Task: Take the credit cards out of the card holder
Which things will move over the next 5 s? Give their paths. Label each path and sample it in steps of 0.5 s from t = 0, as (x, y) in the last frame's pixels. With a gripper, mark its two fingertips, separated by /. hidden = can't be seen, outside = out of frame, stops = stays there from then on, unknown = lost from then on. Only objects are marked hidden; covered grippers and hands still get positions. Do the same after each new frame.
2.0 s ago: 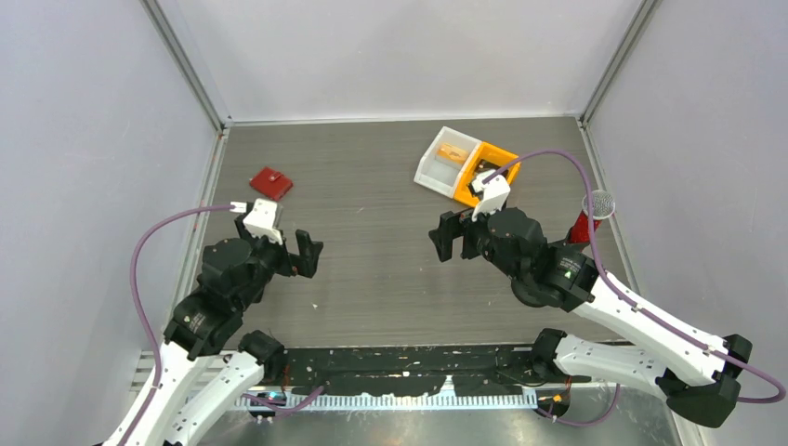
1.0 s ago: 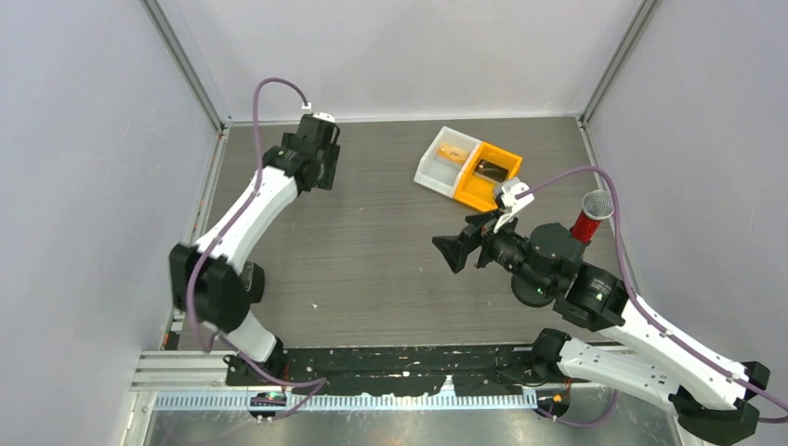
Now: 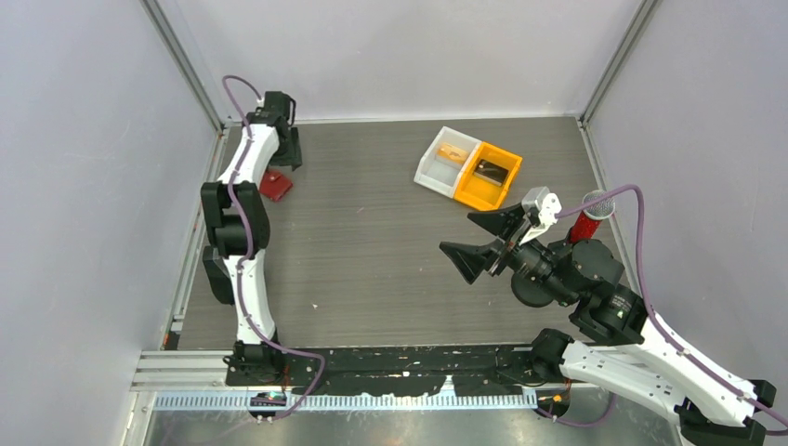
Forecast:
red card holder: (272, 185) (272, 185) (274, 186) (280, 192) (291, 202) stops
robot's left gripper: (269, 170)/(291, 168) (259, 179)/(275, 167) (274, 186)/(283, 175) (287, 196)/(295, 187) (304, 215)/(315, 207) (284, 192)/(294, 183) (289, 197)/(295, 190) (291, 198)/(297, 191) (300, 210)/(307, 204) (305, 223)/(314, 218) (297, 176)/(309, 182)
robot's right gripper: (439, 242)/(465, 213) (436, 239)/(463, 211) (440, 234)/(469, 207) (451, 229)/(480, 204) (464, 232)/(492, 208) (474, 236)/(502, 213) (479, 234)/(508, 213) (480, 232)/(510, 211) (497, 230)/(525, 211) (502, 232)/(530, 215) (512, 235)/(541, 216)

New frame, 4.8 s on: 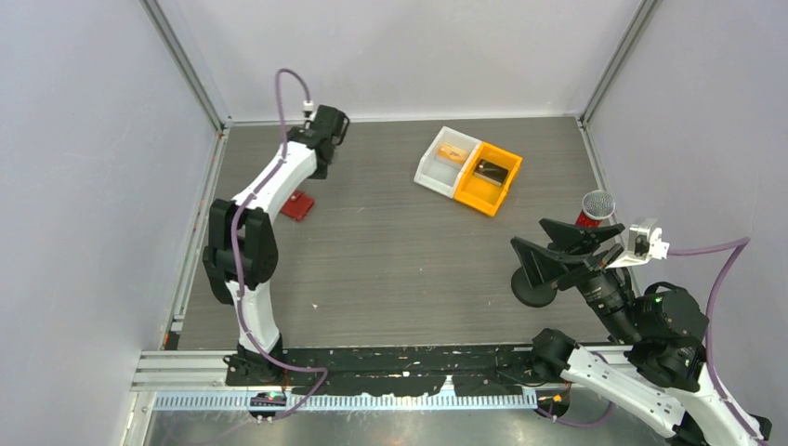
red card holder: (292, 203) (292, 203) (292, 203) (292, 203) (292, 203) (292, 203) (302, 211) (313, 218) (321, 224) stops
robot's left gripper: (293, 173)/(307, 175) (297, 187)/(307, 196) (307, 167)/(318, 174) (277, 179)/(290, 176) (277, 192)/(285, 184) (276, 192)/(283, 184) (289, 203)/(295, 196) (317, 212)/(323, 207) (309, 205)/(317, 198) (291, 207)/(298, 201) (300, 214)/(305, 208)

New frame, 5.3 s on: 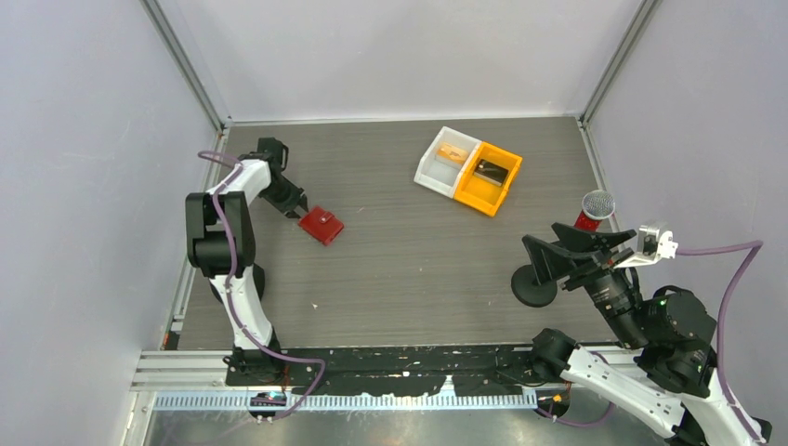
red card holder: (321, 224) (338, 238) (356, 254) (372, 267) (372, 267) (372, 267) (372, 268) (375, 269) (386, 270) (392, 264) (390, 264)
robot's left gripper: (301, 216)/(306, 210) (313, 216)/(318, 211) (334, 230)/(340, 225) (354, 240)/(362, 236) (311, 233)/(343, 227) (298, 256)/(334, 255) (308, 274)/(340, 275) (305, 272)/(334, 269) (311, 280)/(336, 273) (339, 270)/(364, 264) (364, 265)/(377, 260)
robot's right gripper: (522, 233)/(551, 221) (522, 234)/(551, 221) (526, 237)/(553, 224) (494, 237)/(519, 229) (430, 246)/(453, 239) (389, 250)/(409, 244) (366, 258)/(381, 254) (371, 259)/(382, 256) (391, 264)/(392, 264) (394, 249)/(395, 249) (393, 248)/(394, 248)

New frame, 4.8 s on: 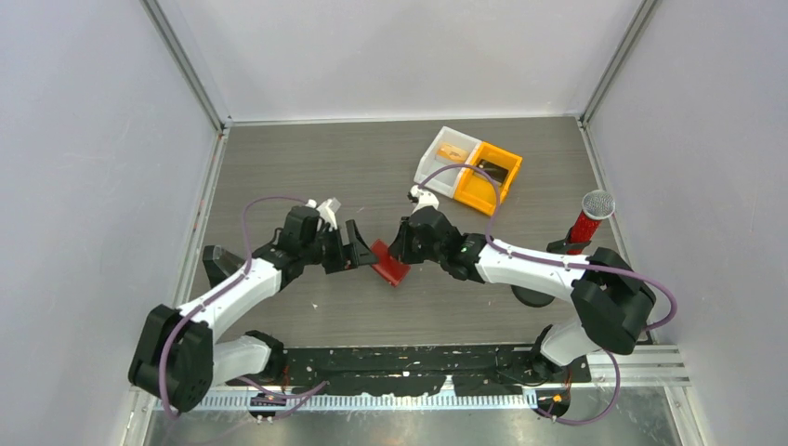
robot's left gripper: (357, 265)/(377, 259) (365, 264)/(375, 261) (346, 263)/(367, 257) (352, 269)/(373, 263) (353, 275)/(371, 269) (372, 269)/(379, 266) (397, 260)/(406, 256) (406, 256)/(416, 252) (393, 242)/(405, 237) (365, 257)/(378, 253) (369, 266)/(380, 263)
robot's right gripper: (391, 250)/(392, 250) (394, 244)/(395, 244) (393, 249)/(394, 249) (404, 248)/(405, 248) (420, 257)/(421, 257) (421, 262)/(422, 262) (419, 267)/(425, 266) (419, 258)/(430, 257) (401, 264)/(407, 263) (403, 267)/(408, 267) (415, 262)/(426, 261)

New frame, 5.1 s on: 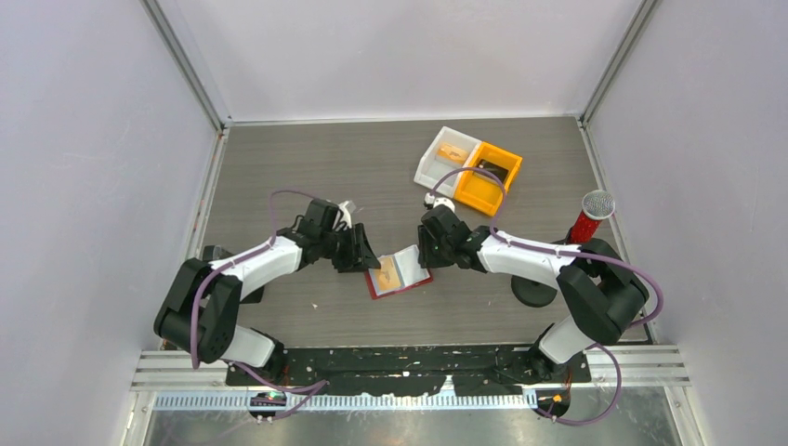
robot's right gripper: (420, 261)/(431, 260) (416, 256)/(426, 254) (395, 250)/(402, 249) (393, 262)/(399, 261) (395, 260)/(401, 259) (392, 266)/(397, 266) stops

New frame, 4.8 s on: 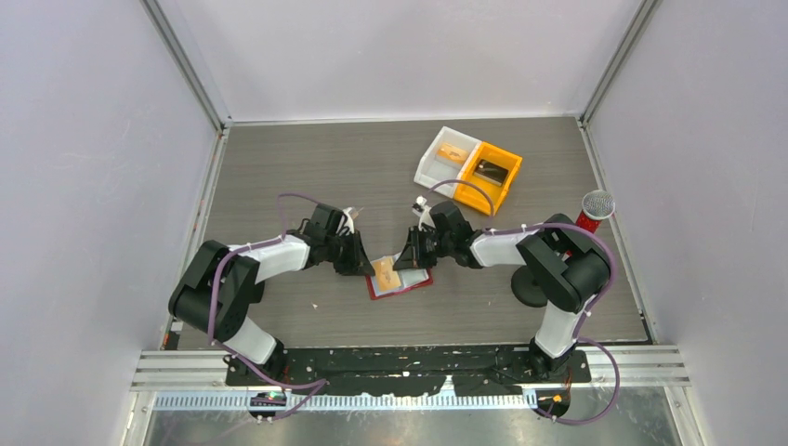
orange credit card: (387, 275) (394, 272) (404, 265) (406, 252) (406, 256) (406, 258) (407, 252) (421, 208) (435, 162) (444, 149) (452, 147)
robot's left gripper: (372, 273)/(374, 272) (372, 273)/(374, 272) (372, 275)/(378, 274) (375, 256)/(385, 254) (377, 247)/(388, 248) (385, 251)/(387, 251) (389, 248)/(389, 248) (405, 203)/(405, 203) (420, 151)/(420, 151) (431, 145)/(431, 145) (440, 146)/(440, 146)
robot's right gripper: (394, 268)/(395, 268) (403, 266)/(404, 266) (412, 260)/(413, 260) (412, 243)/(413, 242) (414, 248)/(414, 247) (413, 250)/(414, 250) (414, 247)/(420, 242) (425, 226)/(444, 212) (443, 217)/(462, 203) (450, 213)/(471, 199) (449, 210)/(470, 197)

